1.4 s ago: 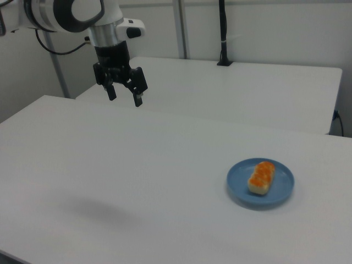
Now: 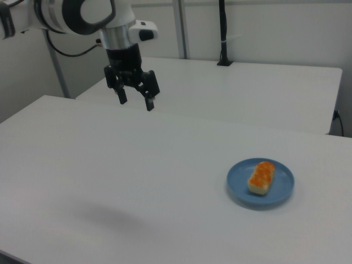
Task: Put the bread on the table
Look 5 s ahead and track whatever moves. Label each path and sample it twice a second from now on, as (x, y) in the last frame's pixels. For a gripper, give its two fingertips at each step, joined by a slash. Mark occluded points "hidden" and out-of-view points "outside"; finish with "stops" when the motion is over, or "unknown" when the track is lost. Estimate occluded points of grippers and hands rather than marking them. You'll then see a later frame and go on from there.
orange-topped bread loaf: (262, 178) (262, 178) (262, 178) (262, 178) (263, 177) (242, 163) (198, 136) (172, 133) (164, 153) stops
gripper: (151, 110)/(126, 104) (208, 124)/(181, 118) (254, 149)/(228, 143) (271, 172)/(246, 166) (270, 182)/(251, 177) (274, 172)/(262, 169) (211, 131)/(200, 128) (165, 136)/(156, 133) (168, 155)/(159, 152) (176, 152)/(160, 148) (168, 136)/(150, 128)

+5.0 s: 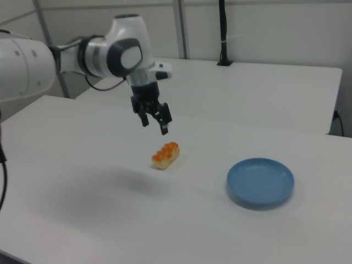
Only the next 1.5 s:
gripper: (165, 134)/(147, 127) (143, 117)/(125, 111) (141, 110)/(119, 106) (139, 109)/(116, 104)

